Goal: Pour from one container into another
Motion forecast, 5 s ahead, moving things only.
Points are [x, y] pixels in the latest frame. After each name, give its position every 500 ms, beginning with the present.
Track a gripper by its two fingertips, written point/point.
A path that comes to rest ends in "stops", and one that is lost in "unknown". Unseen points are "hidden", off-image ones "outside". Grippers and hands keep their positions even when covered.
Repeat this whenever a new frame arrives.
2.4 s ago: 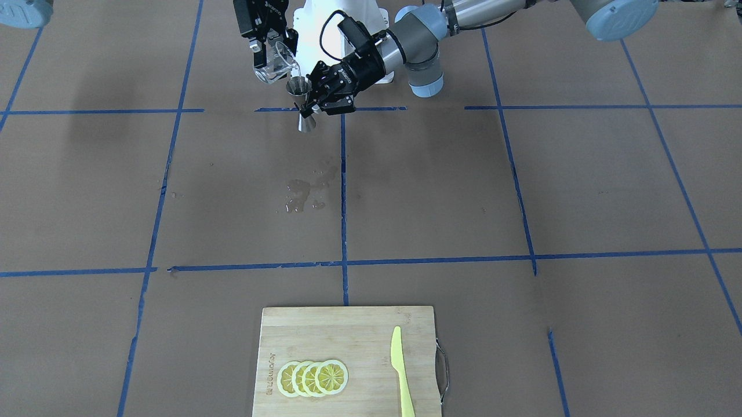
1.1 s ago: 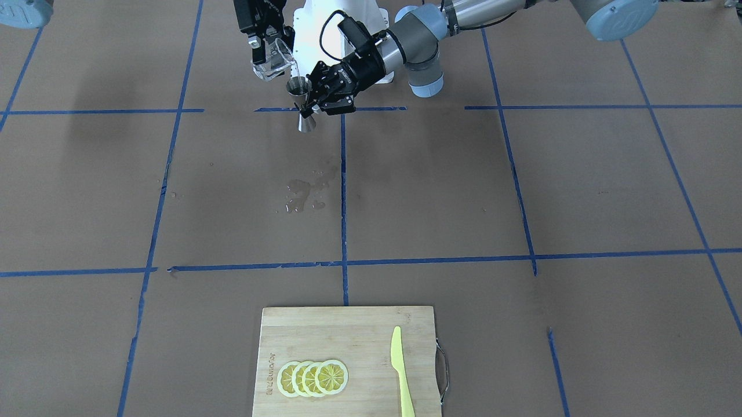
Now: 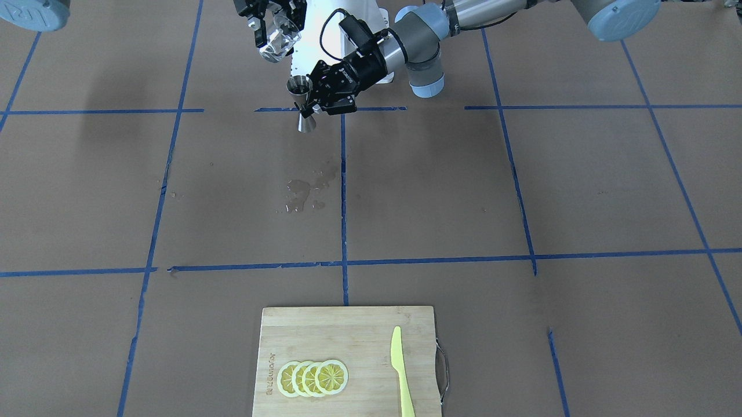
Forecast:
clear glass measuring cup: [279, 41] [274, 38] [263, 41] [240, 59] [216, 80] [205, 88] stops
steel double-cone jigger: [303, 104] [322, 116] [351, 133] [402, 159] [467, 181] [537, 189] [573, 194] [596, 197] [609, 195] [611, 185] [614, 176]
robot's left gripper: [301, 115]/[296, 108] [315, 123]/[309, 117] [350, 144]/[342, 138] [405, 172]/[396, 167] [471, 194]/[461, 190] [546, 202]/[536, 199] [574, 208]/[565, 206] [595, 214]/[585, 213] [626, 199]/[615, 198] [634, 191]/[624, 191] [616, 183]/[607, 182]
robot's right gripper: [287, 52]/[263, 45] [291, 44]/[261, 43] [281, 52]/[251, 54] [255, 75]/[226, 76] [231, 94]/[203, 93] [218, 103]/[190, 102] stops

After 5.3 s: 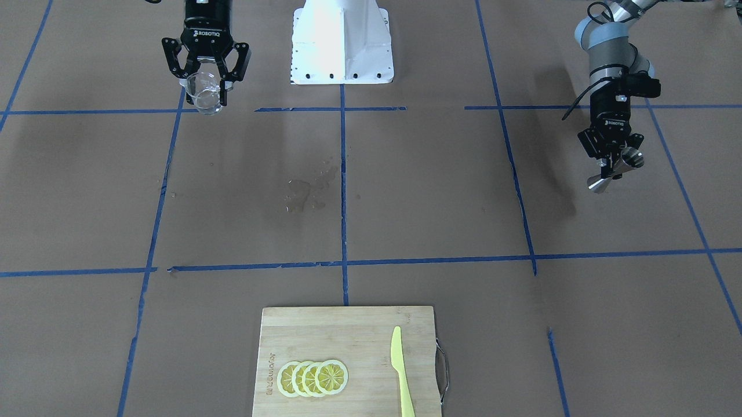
steel double-cone jigger: [616, 170] [609, 170] [603, 170] [598, 170] stops
robot's left gripper: [616, 179]/[607, 178] [610, 176]/[601, 176] [600, 177]/[592, 177] [598, 178]/[589, 177] [598, 177]/[589, 176] [608, 174]/[581, 171] [606, 169]/[569, 164] [603, 163]/[567, 157] [627, 152]/[592, 146] [654, 144]/[620, 138] [654, 145]/[623, 137]

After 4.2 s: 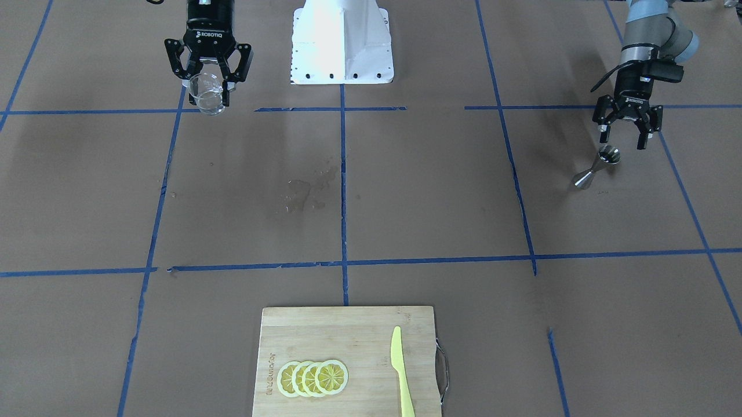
clear glass measuring cup: [209, 93] [210, 91] [211, 90] [213, 94] [213, 109] [202, 129] [191, 150] [180, 169] [176, 173] stops
robot's left gripper: [639, 149]/[604, 143] [653, 143]/[619, 136] [662, 148]/[630, 141] [682, 174]/[645, 168] [718, 209]/[673, 202] outside/[697, 216] stops
robot's right gripper: [223, 105]/[195, 104] [223, 105]/[195, 103] [225, 103]/[197, 103] [227, 105]/[199, 104] [230, 122]/[204, 121] [230, 151]/[206, 150] [206, 167]/[183, 165] [193, 178]/[171, 177] [189, 181]/[168, 180] [187, 182]/[166, 180] [189, 180]/[161, 178]

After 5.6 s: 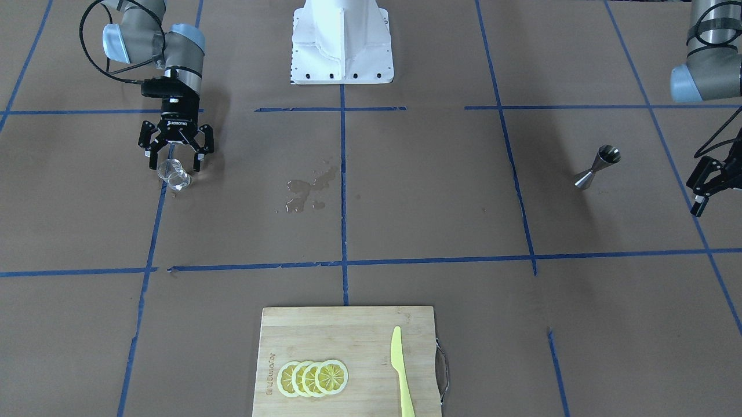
robot's left gripper: outside/[697, 216] outside/[697, 216] outside/[697, 215] outside/[696, 215] outside/[695, 215] outside/[695, 222] outside/[735, 210] outside outside outside outside
robot's right gripper: [195, 171]/[156, 169] [196, 149]/[156, 150] [173, 131]/[131, 133] [141, 134]/[98, 136] [113, 157]/[67, 158] [70, 197]/[19, 199] outside outside outside outside outside

